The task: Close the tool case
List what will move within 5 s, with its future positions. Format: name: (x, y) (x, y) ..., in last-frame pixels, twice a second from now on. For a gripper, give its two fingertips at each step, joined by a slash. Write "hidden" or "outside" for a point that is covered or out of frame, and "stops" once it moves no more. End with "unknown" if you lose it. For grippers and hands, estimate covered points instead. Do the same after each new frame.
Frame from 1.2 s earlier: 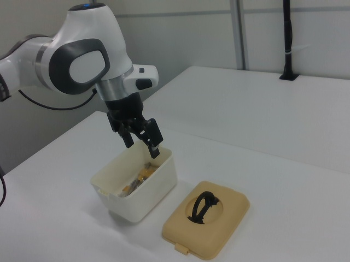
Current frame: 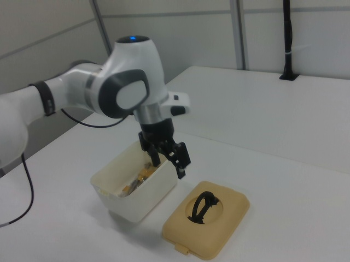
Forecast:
tan lid with black handle: (206, 219) (206, 219) (206, 219) (206, 219) (206, 219) (206, 219) (206, 219) (206, 219) (197, 210) (187, 200) (177, 189)
gripper: (182, 176)/(159, 166) (206, 192)/(183, 183) (216, 206)/(194, 197) (213, 206)/(192, 197) (212, 209)/(197, 202) (211, 203)/(197, 196) (206, 201)/(196, 196) (205, 202)/(195, 198) (201, 201)/(199, 200) (201, 192)/(198, 191) (177, 167)/(174, 166)

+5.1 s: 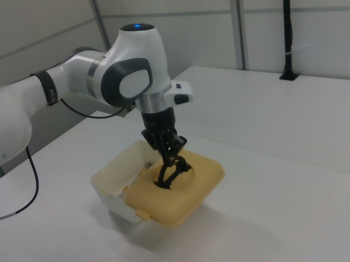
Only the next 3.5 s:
tan lid with black handle: (174, 187) (155, 177) (135, 166) (130, 163) (132, 164) stops
gripper: (172, 165)/(170, 164) (144, 155)/(141, 154) (121, 145)/(119, 144) (123, 147)/(121, 146) (129, 148)/(122, 144) (130, 145)/(114, 137) (146, 143)/(126, 134) (156, 147)/(135, 136)

